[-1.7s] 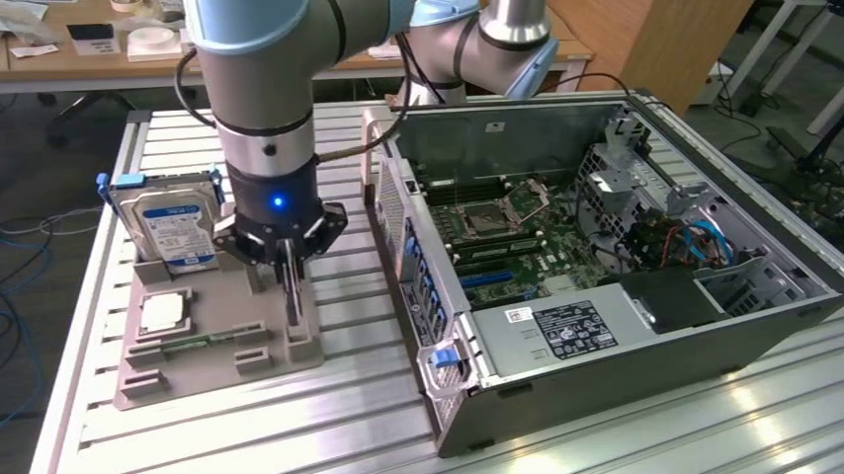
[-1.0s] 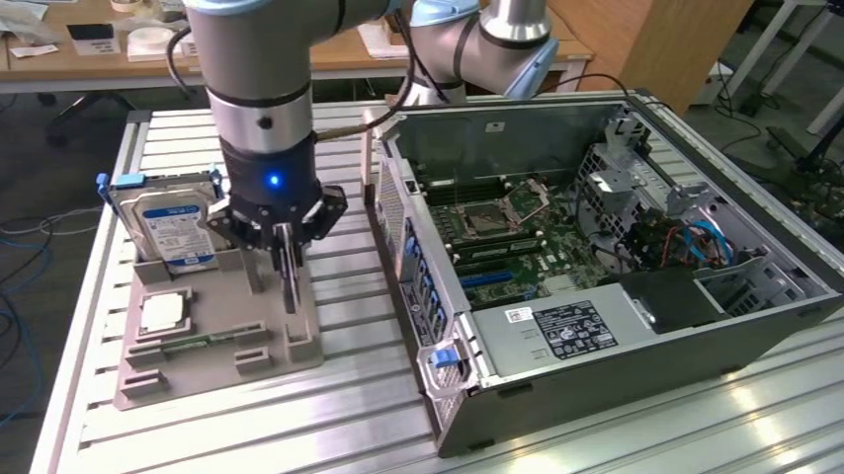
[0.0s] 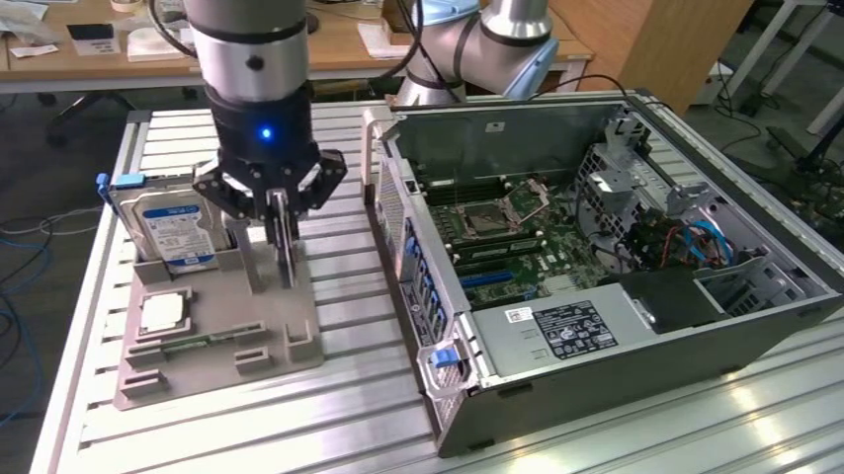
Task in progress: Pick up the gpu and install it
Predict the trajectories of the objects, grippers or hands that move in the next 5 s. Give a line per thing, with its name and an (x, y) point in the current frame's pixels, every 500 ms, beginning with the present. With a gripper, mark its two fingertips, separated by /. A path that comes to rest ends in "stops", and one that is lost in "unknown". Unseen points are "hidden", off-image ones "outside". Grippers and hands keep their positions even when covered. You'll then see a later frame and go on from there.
graphics card: (281, 238) (279, 222) (276, 205) (273, 186) (280, 175) (287, 165) (294, 154) (306, 149) (323, 147) (343, 146) (364, 144)
gripper: (290, 234)/(272, 236) (288, 219)/(269, 221) (286, 202)/(266, 205) (283, 185)/(262, 187) (280, 166)/(259, 168) (285, 161)/(263, 163) (303, 159)/(281, 161) (317, 158)/(296, 160) (332, 157)/(311, 158) (350, 155)/(330, 157) (368, 153)/(348, 155)

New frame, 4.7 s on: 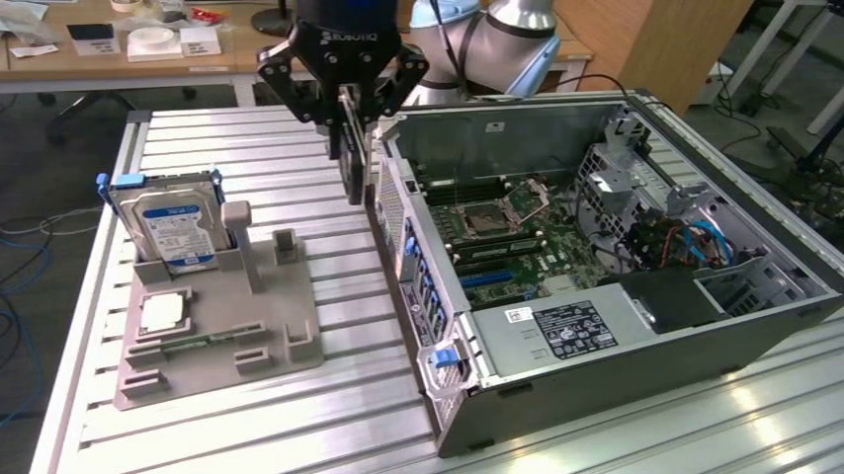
graphics card: (351, 145) (373, 143) (396, 142) (418, 141) (440, 139) (462, 138) (482, 136) (500, 135) (521, 134) (541, 132) (558, 131)
gripper: (357, 154)/(337, 156) (376, 153)/(357, 154) (399, 151)/(380, 152) (421, 149)/(402, 150) (441, 147)/(424, 148) (462, 145)/(445, 146) (477, 144)/(461, 146) (494, 143)/(478, 145) (512, 142)/(496, 143) (531, 140)/(516, 142) (549, 139)/(534, 140)

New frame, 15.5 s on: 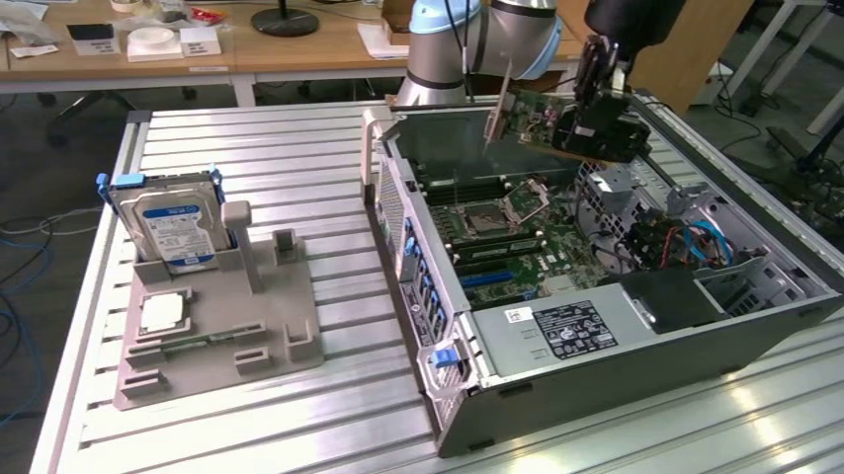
graphics card: (567, 125) (567, 126) (567, 127) (567, 129) (567, 131) (567, 133) (566, 136) (564, 140) (561, 145) (558, 151) (554, 157)
gripper: (570, 141)/(571, 151) (569, 142)/(571, 152) (568, 143)/(571, 153) (568, 144)/(572, 154) (568, 146)/(573, 157) (566, 148)/(573, 158) (565, 149)/(572, 159) (563, 150)/(570, 161) (561, 156)/(567, 167) (557, 162)/(564, 173) (555, 167)/(562, 177)

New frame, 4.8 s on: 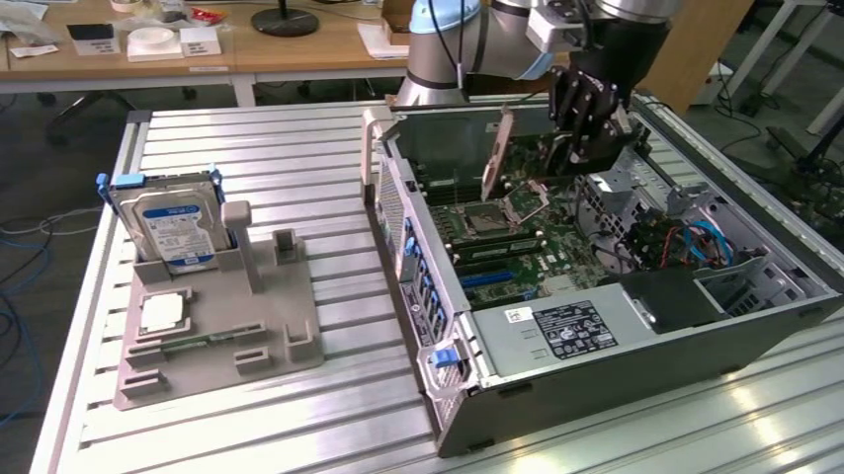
graphics card: (557, 154) (551, 161) (546, 166) (541, 171) (531, 178) (525, 183) (520, 189) (518, 193) (516, 198) (513, 203) (511, 207)
gripper: (556, 165)/(563, 175) (551, 171)/(558, 181) (543, 175)/(550, 185) (542, 180)/(549, 191) (530, 187)/(536, 198) (527, 193)/(534, 204) (521, 198)/(527, 209) (519, 202)/(525, 213) (519, 207)/(525, 218) (517, 211)/(523, 222) (515, 215)/(521, 226)

